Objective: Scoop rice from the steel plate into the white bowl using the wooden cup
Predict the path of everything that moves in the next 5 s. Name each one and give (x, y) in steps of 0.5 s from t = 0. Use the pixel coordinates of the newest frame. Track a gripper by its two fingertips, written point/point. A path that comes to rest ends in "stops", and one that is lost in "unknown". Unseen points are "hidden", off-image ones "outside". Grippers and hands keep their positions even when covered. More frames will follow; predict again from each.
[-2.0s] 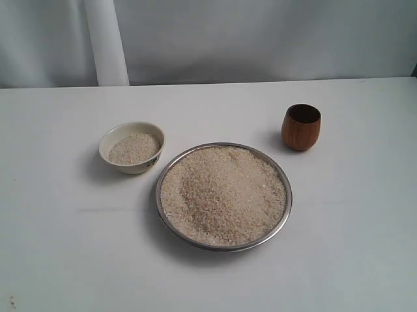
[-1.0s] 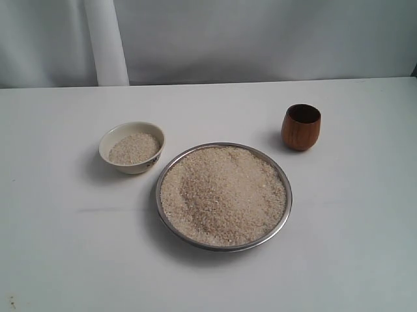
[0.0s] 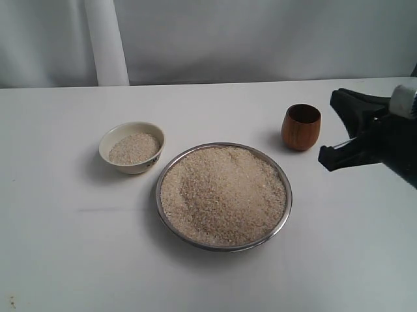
robot's right gripper: (336, 95)/(336, 95) (326, 146)/(326, 146) (325, 157)/(325, 157) (304, 160)/(342, 155) (299, 160)/(347, 154) (295, 140)/(343, 135) (291, 129)/(343, 126) (283, 133)/(331, 130) (283, 130)/(331, 129) (281, 125)/(326, 125) (283, 124)/(318, 123)

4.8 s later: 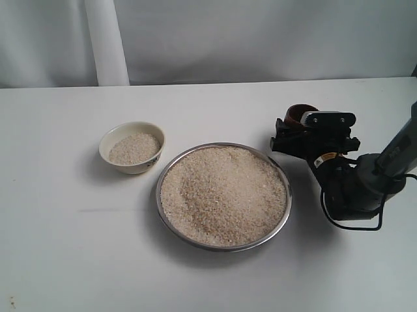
wooden cup: (301, 127) (303, 127) (308, 101) (305, 95) (295, 106) (286, 121) (279, 143) (272, 162) (265, 171) (258, 179) (247, 183)
robot's right gripper: (280, 124)/(321, 123) (283, 124)/(318, 123) (288, 104)/(326, 98) (282, 58)/(325, 25) (250, 116)/(256, 60) (283, 154)/(269, 110) (279, 174)/(261, 134) (279, 182)/(261, 144) (270, 193)/(251, 154) (261, 206)/(245, 166) (240, 212)/(230, 170)

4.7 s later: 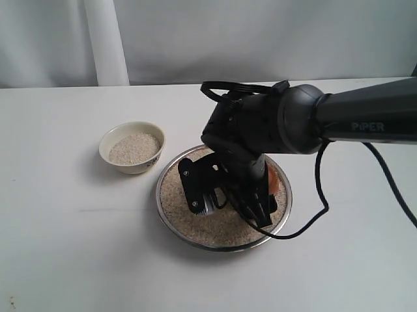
wooden cup: (255, 182) (241, 184) (228, 186) (222, 182) (227, 171) (230, 159) (233, 147) (177, 105) (154, 73) (157, 79) (162, 88)
robot's right gripper: (256, 210)/(241, 170) (239, 218)/(230, 177) (212, 214)/(209, 173) (212, 214)/(214, 175) (208, 195)/(217, 158) (217, 168)/(241, 135) (212, 157)/(243, 126) (153, 123)/(176, 87) (135, 93)/(154, 53) (144, 101)/(155, 60) (156, 107)/(155, 65)

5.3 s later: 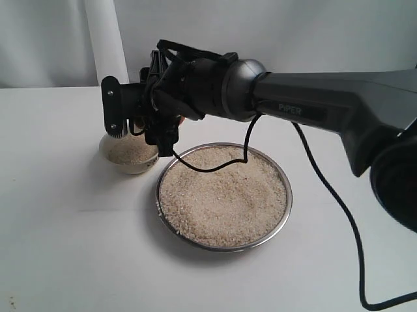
wooden cup: (159, 109) (159, 104) (160, 96) (160, 83) (157, 75) (152, 69) (148, 73) (143, 78) (146, 82) (160, 84) (174, 87)
robot's right gripper: (155, 131)/(152, 92) (153, 122)/(146, 83) (162, 111)/(150, 73) (161, 99)/(142, 63) (160, 90)/(136, 55) (157, 84)/(129, 50) (151, 92)/(119, 64) (155, 87)/(121, 62) (150, 91)/(117, 65) (148, 93)/(117, 65) (146, 99)/(167, 59)

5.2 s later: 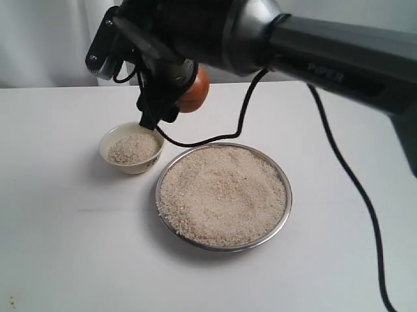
wooden cup: (180, 88) (241, 81) (281, 125) (278, 150) (265, 161) (253, 172) (245, 179) (242, 183) (231, 189) (224, 189) (226, 189)
robot's right gripper: (168, 108)/(185, 66) (231, 103)/(239, 58) (284, 158)/(269, 122) (284, 179)/(265, 147) (268, 190)/(248, 158) (257, 201)/(237, 169) (254, 208)/(234, 175) (247, 215)/(229, 181) (232, 223)/(218, 187) (219, 219)/(215, 182) (213, 212)/(217, 175)

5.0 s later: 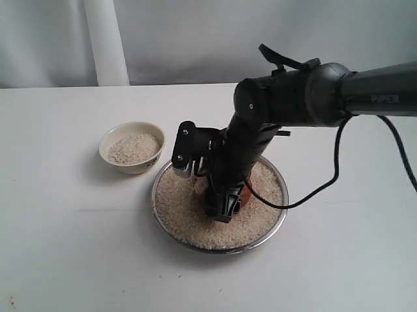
wooden cup: (226, 189) (216, 165) (206, 140) (193, 120) (168, 115) (144, 110) (127, 104) (139, 96) (142, 90) stops
robot's right gripper: (213, 212)/(217, 175) (213, 196)/(233, 162) (203, 177)/(221, 141) (172, 139)/(181, 103) (146, 141)/(155, 105) (113, 130)/(127, 94) (117, 121)/(127, 85) (128, 113)/(124, 73) (146, 104)/(133, 66) (147, 107)/(135, 69) (148, 109)/(129, 74)

